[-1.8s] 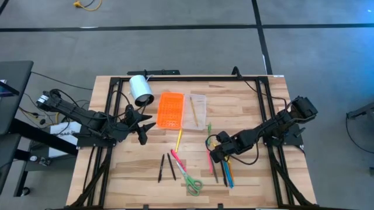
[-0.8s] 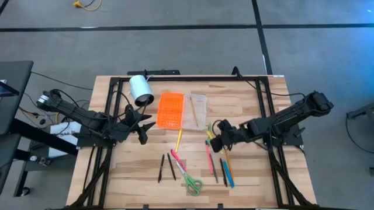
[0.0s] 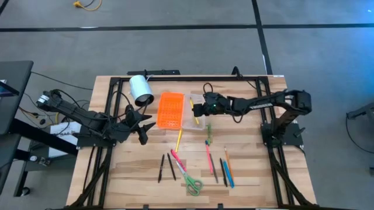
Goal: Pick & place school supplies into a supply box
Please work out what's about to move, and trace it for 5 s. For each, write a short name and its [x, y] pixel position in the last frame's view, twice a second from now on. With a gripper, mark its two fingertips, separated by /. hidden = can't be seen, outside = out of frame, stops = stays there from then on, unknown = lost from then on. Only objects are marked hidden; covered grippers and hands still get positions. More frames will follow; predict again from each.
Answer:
robot's left gripper: [153, 117]/[156, 123] [153, 117]/[156, 122] [154, 121]/[158, 126] [171, 134]/[174, 139] [177, 139]/[182, 143] [175, 136]/[180, 140] [176, 139]/[181, 142] [174, 139]/[180, 142] [175, 141]/[180, 144] [175, 144]/[178, 146] [177, 146]/[178, 147]
robot's right gripper: [193, 110]/[193, 110] [192, 104]/[194, 104] [198, 113]/[200, 110] [218, 121]/[220, 117] [231, 121]/[233, 117] [235, 119]/[237, 115] stops

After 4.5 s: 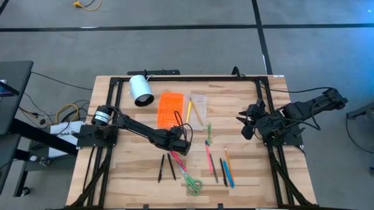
yellow pen: hidden hidden hidden hidden [188, 151] [191, 152] [195, 148] [195, 136] [194, 121] [194, 114] [195, 112]
robot's left gripper: [175, 144]/[178, 146] [177, 146]/[178, 147] [177, 147]/[178, 148] [182, 152]/[182, 152] [188, 155]/[188, 155] [191, 155]/[191, 156] [195, 151]/[195, 151] [197, 140]/[197, 141] [196, 123]/[196, 123] [194, 113]/[194, 114] [193, 112]/[194, 112]

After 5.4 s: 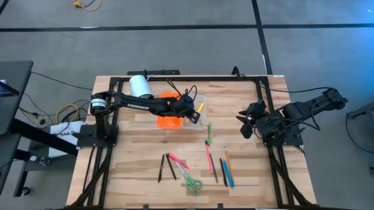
pink pencil with teal cap: [209, 157] [209, 157] [209, 157] [209, 157] [209, 157] [209, 157] [208, 158] [200, 160] [192, 163] stops
robot's left gripper: [192, 110]/[195, 112] [194, 114]/[197, 116] [193, 126]/[194, 130] [178, 131]/[179, 136] [171, 132]/[171, 137] stops
robot's right gripper: [236, 117]/[239, 113] [235, 118]/[237, 114] [229, 131]/[231, 127] [213, 136]/[216, 134] [209, 134]/[213, 133] [208, 137]/[215, 135] [210, 138]/[216, 135] [214, 139]/[219, 137] [218, 140]/[221, 139] [220, 141]/[221, 140] [224, 139]/[225, 139]

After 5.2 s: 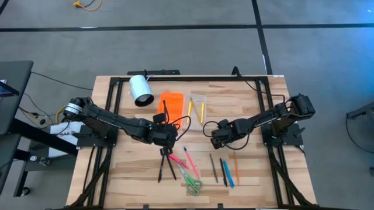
green pen: hidden hidden hidden [202, 117] [199, 113] [195, 111] [192, 114] stops
robot's left gripper: [172, 131]/[173, 136] [172, 131]/[173, 136] [172, 130]/[173, 135] [172, 130]/[173, 135] [172, 129]/[174, 134] [172, 128]/[174, 133] [169, 133]/[171, 137] [163, 147]/[166, 152] [161, 158]/[164, 161] [157, 161]/[161, 164] [160, 167]/[163, 169]
robot's right gripper: [224, 139]/[224, 139] [219, 138]/[219, 138] [214, 132]/[214, 132] [200, 117]/[200, 117] [196, 113]/[196, 113] [196, 112]/[197, 111] [194, 111]/[196, 110] [203, 115]/[204, 113] [207, 124]/[207, 120] [209, 131]/[209, 128] [209, 131]/[209, 128]

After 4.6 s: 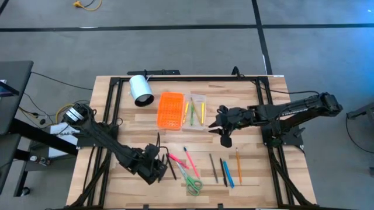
black pen: [161, 168] hidden hidden hidden hidden hidden hidden [162, 166] [161, 164] [163, 159] [174, 140]
robot's left gripper: [157, 161]/[161, 163] [160, 166]/[164, 168] [160, 164]/[163, 167] [160, 162]/[164, 165] [161, 165]/[165, 168] [157, 165]/[159, 167] [148, 160]/[149, 161] [147, 155]/[147, 156] [152, 148]/[152, 148] [159, 140]/[159, 140] [175, 131]/[175, 131]

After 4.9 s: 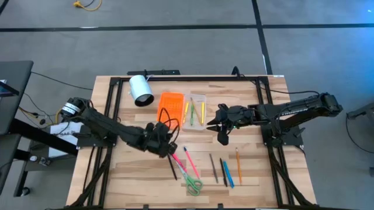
black pen: [171, 146] [183, 117] [189, 111] [192, 111] [194, 111] [200, 116] stops
robot's left gripper: [172, 134]/[172, 134] [183, 116]/[184, 116] [192, 111]/[192, 111] [193, 108]/[193, 108] [192, 105]/[194, 106] [197, 109]/[200, 112] [196, 121]/[197, 126] [190, 127]/[190, 132] stops
robot's right gripper: [207, 128]/[207, 125] [209, 133]/[209, 130] [212, 135]/[213, 131] [214, 136]/[216, 133] [214, 136]/[216, 133] [217, 136]/[219, 133] [225, 150]/[226, 148] [235, 168]/[238, 166] [235, 166]/[239, 166] [239, 164]/[242, 163] [237, 162]/[241, 161]

